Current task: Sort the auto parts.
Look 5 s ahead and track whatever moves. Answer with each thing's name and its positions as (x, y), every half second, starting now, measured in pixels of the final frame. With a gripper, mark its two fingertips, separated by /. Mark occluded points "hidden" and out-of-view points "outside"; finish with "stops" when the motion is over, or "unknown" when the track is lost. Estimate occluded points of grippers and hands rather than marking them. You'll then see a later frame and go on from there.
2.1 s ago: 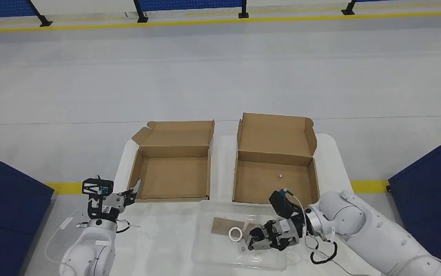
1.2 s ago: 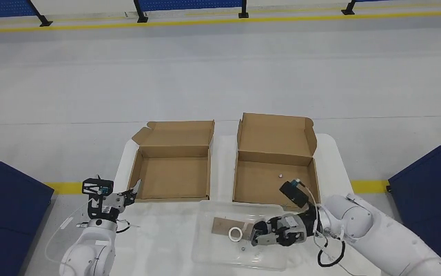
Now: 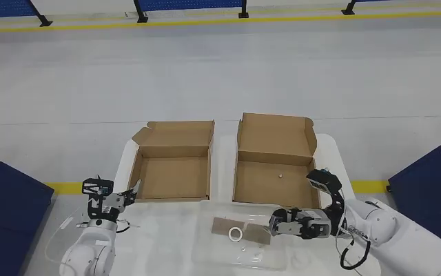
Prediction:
metal bracket with pins: (271, 227) (275, 226) (279, 225) (283, 224) (299, 215) (322, 208) (325, 203) (327, 197) (294, 204) (306, 208) (296, 203)
robot's right gripper: (275, 227)/(271, 223) (277, 227)/(271, 224) (283, 225)/(275, 222) (294, 223)/(284, 220) (301, 217)/(290, 214) (339, 203)/(323, 204) (301, 198)/(290, 197) (343, 192)/(327, 193) (307, 199)/(295, 199) (320, 203)/(306, 203) (309, 198)/(296, 197)

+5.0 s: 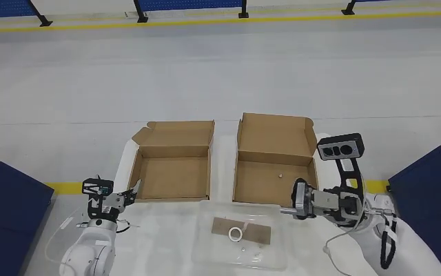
metal bracket with pins: (296, 203) (275, 187) (277, 173) (281, 165) (287, 162) (292, 169) hidden hidden hidden hidden hidden
robot's right gripper: (309, 198)/(296, 197) (278, 185)/(274, 184) (276, 171)/(275, 170) (277, 164)/(281, 163) (282, 162)/(286, 161) (285, 167)/(290, 166) (281, 172)/(286, 171) (290, 176)/(295, 175) (293, 183)/(297, 183) (291, 183)/(296, 183) (282, 179)/(302, 178)

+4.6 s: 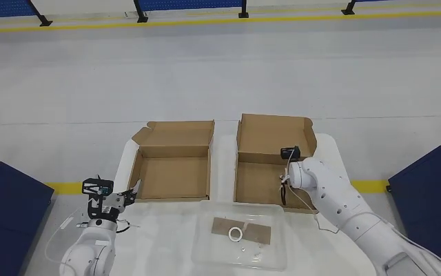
robot's right gripper: (290, 182)/(296, 182) (279, 177)/(306, 176) (273, 175)/(309, 172) (266, 189)/(299, 171) (261, 202)/(288, 172) (262, 226)/(279, 185) (252, 254)/(257, 207) (252, 262)/(254, 214) (247, 262)/(248, 216) (247, 265)/(248, 220) (245, 271)/(243, 226)

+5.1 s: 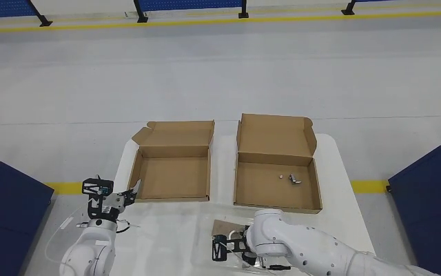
small silver fastener: hidden hidden hidden hidden hidden (241, 248) (244, 249) (248, 250) (253, 252) (251, 252) (250, 249)
robot's right gripper: (245, 271)/(243, 228) (243, 261)/(242, 243) (244, 259)/(243, 249) (243, 252)/(243, 251) (243, 249)/(243, 248) (237, 249)/(237, 249) (244, 248)/(243, 247) (245, 247)/(245, 247) (256, 250)/(255, 250) (254, 250)/(254, 250) (253, 246)/(253, 246)

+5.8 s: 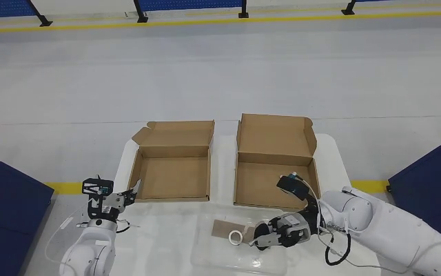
small silver fastener: (251, 244) (249, 248) (255, 259) (276, 231) (292, 212) (314, 207) (339, 204) (335, 202) (329, 203) (325, 206) (311, 198)
robot's right gripper: (255, 242)/(254, 242) (254, 247)/(253, 246) (261, 258)/(260, 258) (275, 231)/(274, 231) (300, 209)/(298, 209) (325, 203)/(324, 204) (340, 206)/(339, 207) (328, 204)/(326, 205) (336, 202)/(334, 203) (330, 206)/(328, 207) (316, 197)/(314, 198)

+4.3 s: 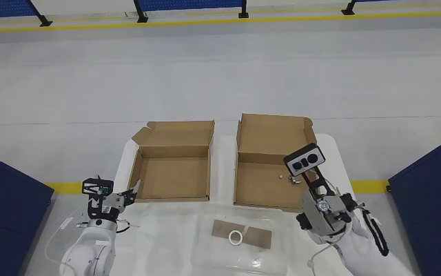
small silver fastener: (323, 206) (328, 206) (285, 187) (270, 171) (266, 165) (266, 161) (266, 157) hidden hidden hidden hidden
robot's right gripper: (326, 206)/(324, 207) (331, 206)/(329, 207) (289, 188)/(288, 188) (275, 172)/(274, 172) (267, 166)/(267, 167) (272, 158)/(272, 159) (266, 155)/(267, 156) (270, 160)/(271, 160) (264, 170)/(265, 171) (265, 174)/(266, 174) (267, 175)/(268, 175)

